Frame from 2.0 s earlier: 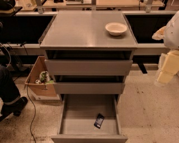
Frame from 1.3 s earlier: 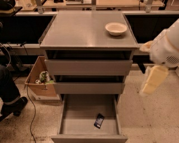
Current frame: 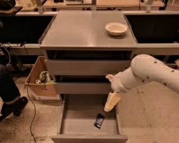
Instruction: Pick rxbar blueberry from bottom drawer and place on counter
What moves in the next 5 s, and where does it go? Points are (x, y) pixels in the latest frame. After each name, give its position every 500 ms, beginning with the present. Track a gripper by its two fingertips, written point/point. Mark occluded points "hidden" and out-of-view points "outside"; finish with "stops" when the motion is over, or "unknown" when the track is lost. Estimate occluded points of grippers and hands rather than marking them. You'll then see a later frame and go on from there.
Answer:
robot gripper: (106, 77)/(106, 110) (105, 79)/(105, 112) (107, 83)/(108, 114) (110, 87)/(111, 116) (110, 92)/(112, 118) (111, 96)/(112, 120) (111, 98)/(112, 121) (107, 99)/(107, 122) (104, 102)/(103, 123) (101, 105)/(99, 125) (98, 109)/(95, 127)

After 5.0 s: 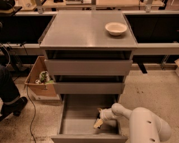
dark blue rxbar blueberry bar: (99, 121) (99, 121) (99, 121) (99, 121) (98, 120) (101, 116) (103, 113) (106, 110) (108, 108) (108, 106) (109, 100)
robot gripper: (98, 109)/(95, 127) (99, 111)/(94, 129) (100, 112)/(95, 130) (100, 113)/(95, 128) (99, 115)/(95, 124) (101, 110)/(97, 119) (102, 106)/(99, 115) (105, 104)/(102, 112) (106, 102)/(104, 110) (106, 99)/(105, 108) (107, 92)/(105, 102)

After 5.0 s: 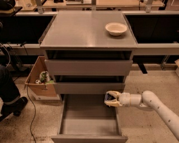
dark blue rxbar blueberry bar: (109, 100) (107, 94) (108, 82) (107, 77) (105, 62) (101, 43) (91, 33) (84, 32) (80, 34) (79, 36) (79, 37)
robot gripper: (107, 92)/(105, 102) (108, 86)/(107, 89) (110, 73)/(109, 76) (109, 67)/(109, 70) (107, 51)/(106, 55) (102, 31)/(102, 35) (93, 20)/(92, 24) (84, 21)/(83, 24) (79, 23)/(79, 26) (77, 27)/(77, 29) (76, 28)/(76, 31)

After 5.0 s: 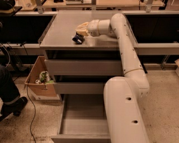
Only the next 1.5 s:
robot gripper: (76, 28)/(76, 31) (83, 23)/(81, 34) (89, 17)/(86, 37) (93, 13)/(89, 39)

